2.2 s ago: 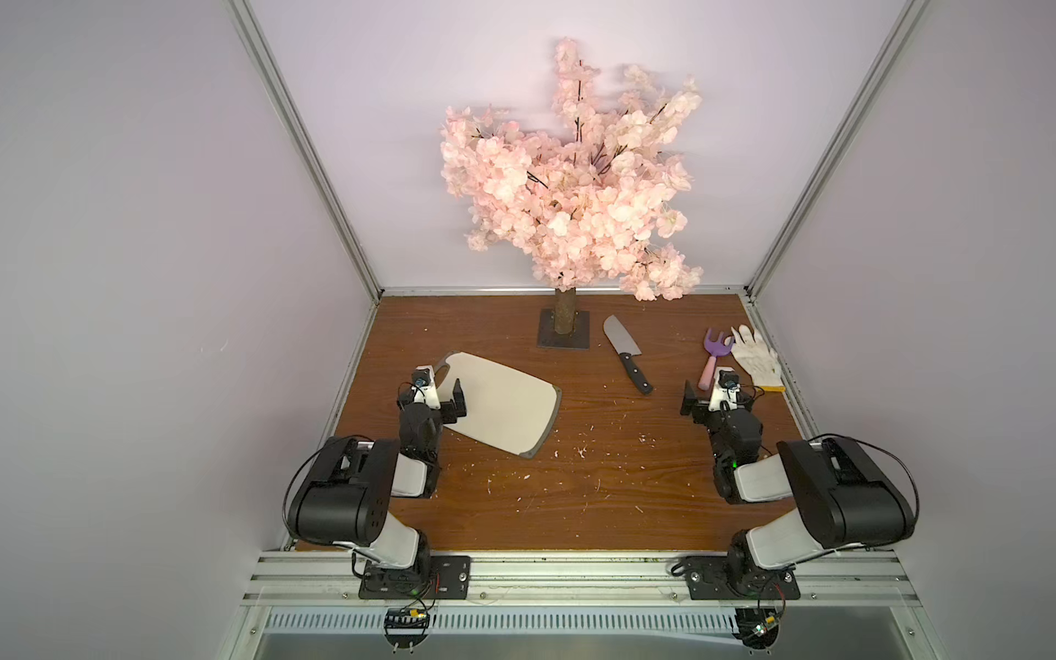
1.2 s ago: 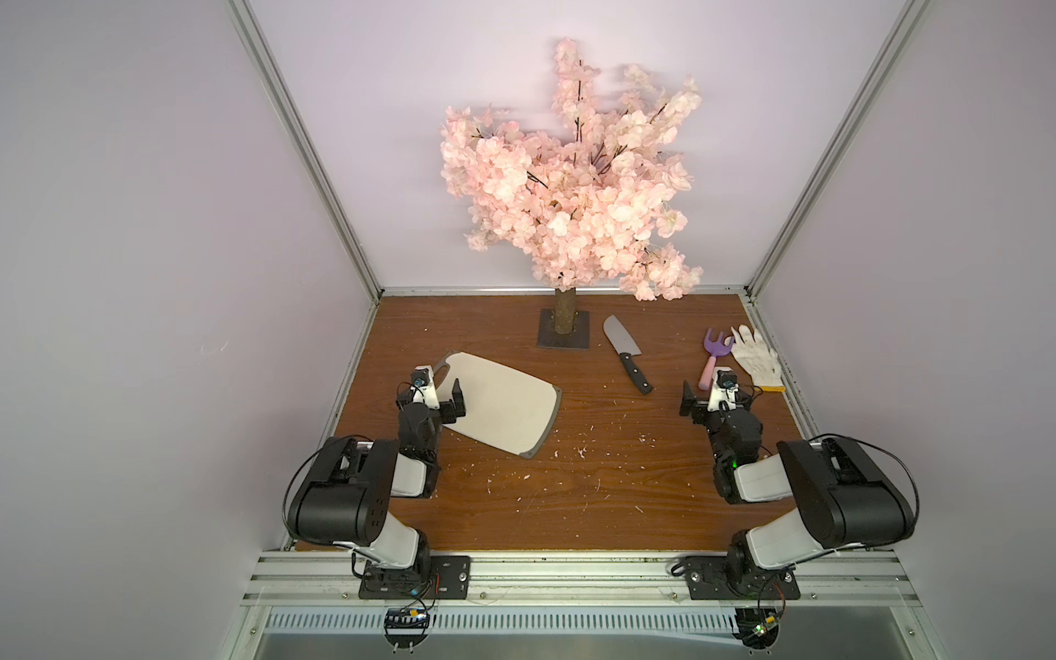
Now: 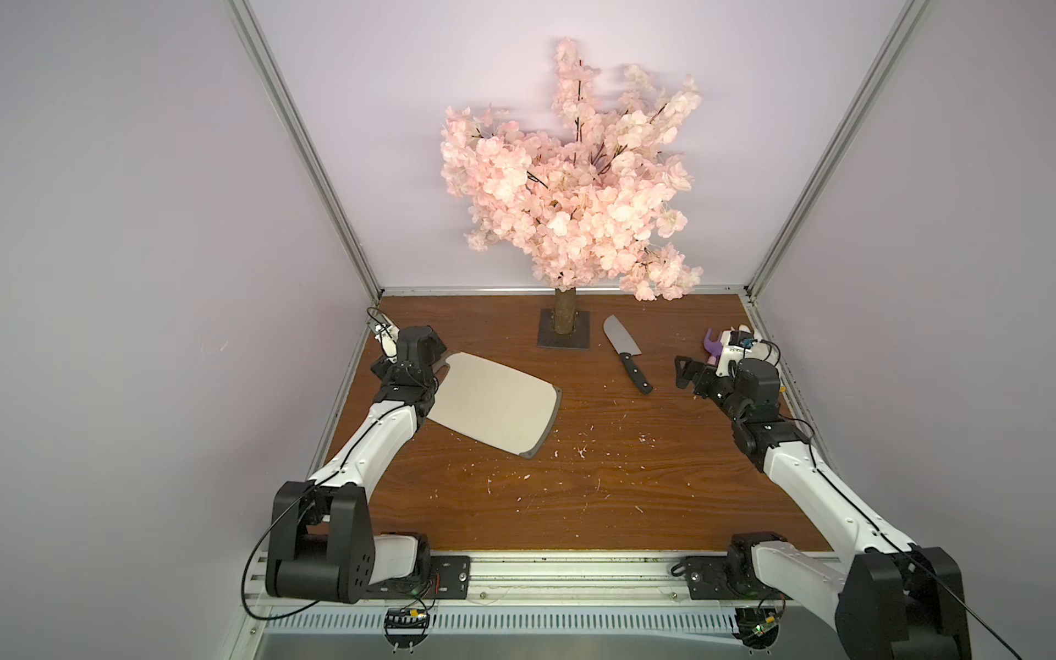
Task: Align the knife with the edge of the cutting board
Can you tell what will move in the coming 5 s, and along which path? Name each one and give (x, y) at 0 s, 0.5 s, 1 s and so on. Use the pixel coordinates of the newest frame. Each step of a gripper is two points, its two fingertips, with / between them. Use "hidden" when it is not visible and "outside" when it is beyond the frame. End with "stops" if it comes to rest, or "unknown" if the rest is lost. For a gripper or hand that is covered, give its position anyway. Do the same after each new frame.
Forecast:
white cutting board: (490, 403) (490, 403) (490, 403) (490, 403) (490, 403) (492, 404) (495, 413) (501, 424) (513, 433) (534, 444) (553, 447)
robot's left gripper: (386, 356)/(422, 330) (387, 361)/(423, 338) (384, 370)/(418, 348) (397, 379)/(428, 358) (411, 372)/(441, 353) (427, 368)/(457, 352) (435, 383)/(466, 365) (435, 397)/(465, 377) (444, 414)/(476, 395) (463, 432)/(498, 416) (481, 438)/(517, 424)
robot's right gripper: (677, 357)/(712, 366) (630, 377)/(663, 382) (569, 397)/(603, 395) (528, 411)/(561, 406) (523, 417)/(557, 411) (526, 423)/(560, 419) (529, 427)/(562, 425) (534, 435)/(568, 432) (548, 438)/(582, 435) (571, 444)/(606, 441) (588, 447)/(624, 443)

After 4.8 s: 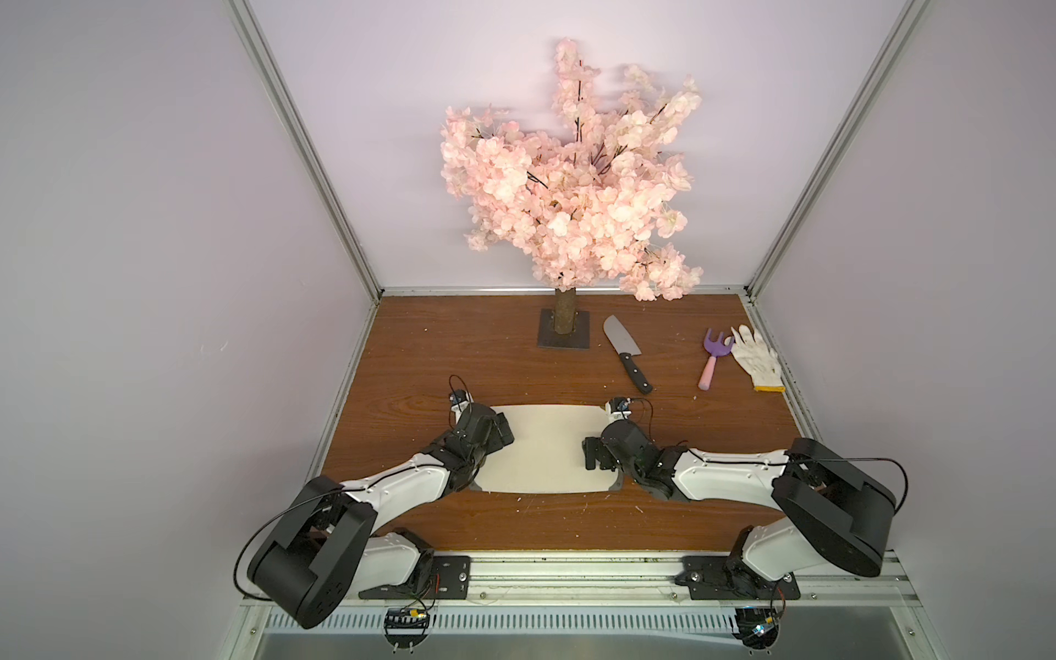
white cutting board: (546, 449) (563, 444) (574, 444) (577, 443) (578, 444) (578, 444) (577, 444) (573, 444) (565, 442) stops
robot's left gripper: (474, 439)/(509, 424) (488, 430)/(523, 416) (503, 432)/(536, 419) (503, 433)/(535, 418) (503, 435)/(535, 420) (503, 436)/(536, 422) (503, 435)/(536, 421) (494, 445)/(529, 431) (505, 435)/(541, 424) (488, 432)/(524, 418) (479, 444)/(513, 429)
robot's right gripper: (581, 446)/(617, 443) (594, 446)/(631, 443) (609, 440)/(646, 441) (610, 438)/(646, 438) (610, 438)/(647, 437) (610, 438)/(647, 437) (610, 438)/(647, 437) (603, 424)/(640, 422) (594, 418)/(629, 415) (601, 432)/(635, 430) (604, 441)/(637, 438)

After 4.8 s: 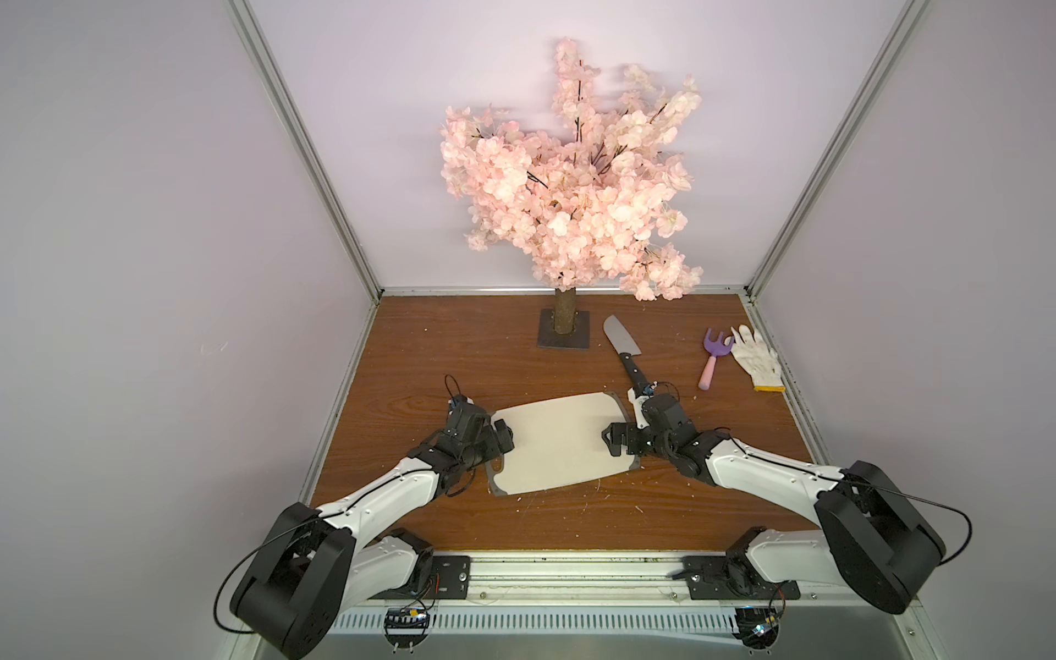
robot's left gripper: (476, 449)/(511, 433) (486, 434)/(519, 419) (489, 427)/(521, 412) (490, 424)/(522, 410) (492, 421)/(524, 407) (493, 422)/(525, 407) (495, 424)/(527, 410) (493, 424)/(525, 409) (484, 401)/(519, 386) (477, 334)/(517, 323) (461, 346)/(504, 338)
robot's right gripper: (603, 435)/(636, 433) (605, 447)/(638, 444) (606, 457)/(639, 454) (607, 460)/(639, 457) (607, 460)/(639, 457) (608, 462)/(640, 459) (610, 464)/(643, 462) (614, 465)/(649, 463) (622, 425)/(660, 424) (619, 376)/(654, 371) (618, 360)/(643, 356)

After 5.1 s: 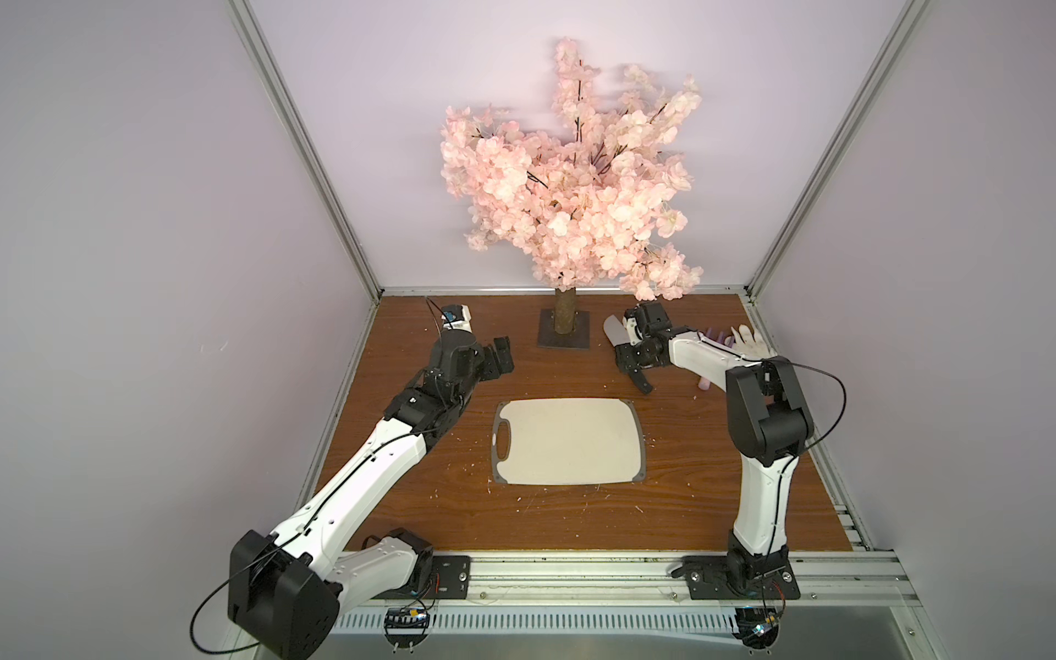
black-handled knife: (627, 351) (627, 351) (625, 351) (625, 351) (629, 356) (624, 369) (618, 396) (617, 417) (619, 431) (623, 443) (623, 451)
robot's right gripper: (617, 360)/(642, 356) (622, 367)/(644, 362) (625, 372)/(637, 369) (624, 371)/(635, 367) (625, 373)/(637, 370) (620, 391)/(633, 388) (612, 417)/(625, 415) (609, 439)/(623, 437) (606, 453)/(620, 452) (611, 468)/(624, 467) (611, 470)/(625, 470)

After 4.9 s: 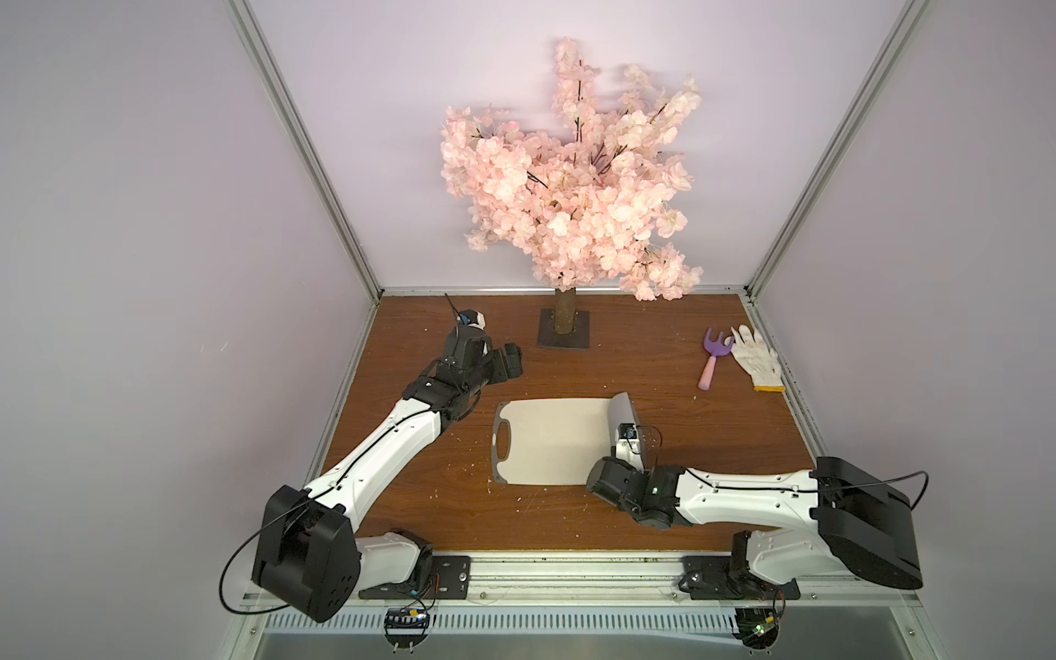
robot's left gripper: (480, 358)/(518, 350) (480, 360)/(519, 351) (480, 360)/(519, 352) (481, 360)/(519, 352) (481, 360)/(520, 352) (484, 361)/(522, 354) (494, 367)/(533, 363) (501, 371)/(540, 367) (536, 397)/(576, 397) (565, 454)/(609, 457) (593, 487)/(638, 491)
robot's right gripper: (611, 470)/(625, 470) (607, 473)/(627, 472) (601, 484)/(625, 482) (608, 491)/(626, 490) (610, 490)/(624, 490) (615, 491)/(629, 491) (603, 489)/(635, 487) (601, 475)/(643, 473) (627, 427)/(667, 432) (651, 420)/(689, 428) (673, 418)/(710, 430)

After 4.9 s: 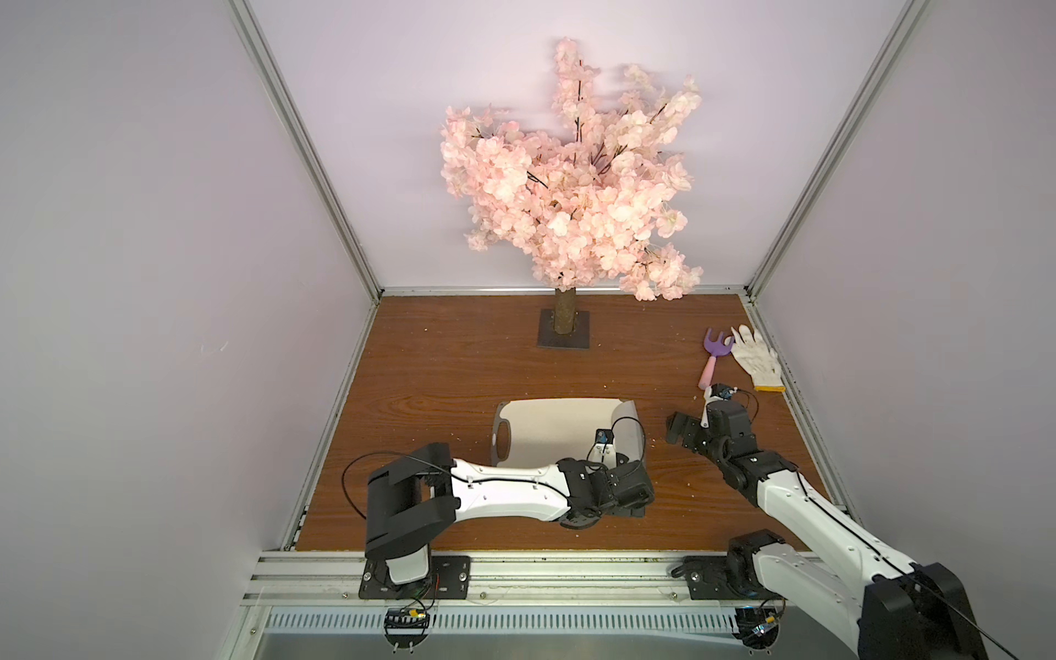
robot's left gripper: (591, 487)/(637, 491) (599, 491)/(638, 494) (612, 491)/(637, 493) (614, 492)/(630, 494) (610, 494)/(625, 494) (609, 499)/(624, 498) (618, 503)/(632, 502) stops

